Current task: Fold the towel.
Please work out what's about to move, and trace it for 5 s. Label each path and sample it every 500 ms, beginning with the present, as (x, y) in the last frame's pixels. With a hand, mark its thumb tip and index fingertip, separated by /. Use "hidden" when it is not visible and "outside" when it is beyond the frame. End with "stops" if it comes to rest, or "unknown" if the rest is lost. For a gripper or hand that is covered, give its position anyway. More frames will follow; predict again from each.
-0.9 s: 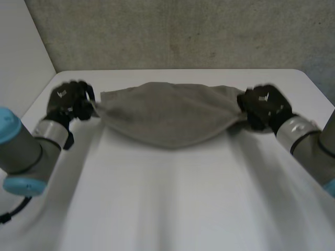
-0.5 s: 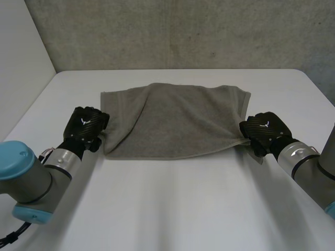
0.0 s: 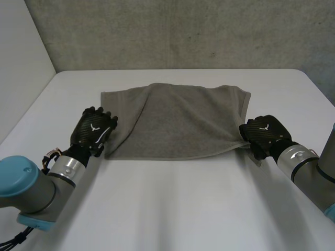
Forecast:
gray towel: (175, 123) (182, 123) (186, 129) (190, 130) (196, 132) (203, 133) (211, 135) (207, 137) (196, 140) (185, 142) (171, 146)
left robot hand: (102, 148)/(116, 121) (86, 131)/(93, 114) (68, 148)/(71, 138) (88, 128)/(91, 118) (101, 121)/(102, 105) (101, 132)/(100, 102) (102, 142)/(99, 99) (103, 147)/(99, 98) (105, 149)/(102, 99) (107, 150)/(104, 101) (114, 119)/(111, 64)
right robot hand: (252, 147)/(244, 138) (280, 131)/(273, 123) (306, 145)/(295, 136) (283, 121)/(273, 112) (276, 111)/(268, 101) (293, 120)/(286, 109) (311, 129)/(305, 117) (300, 132)/(293, 119) (269, 132)/(261, 117) (238, 131)/(229, 115) (188, 132)/(176, 110)

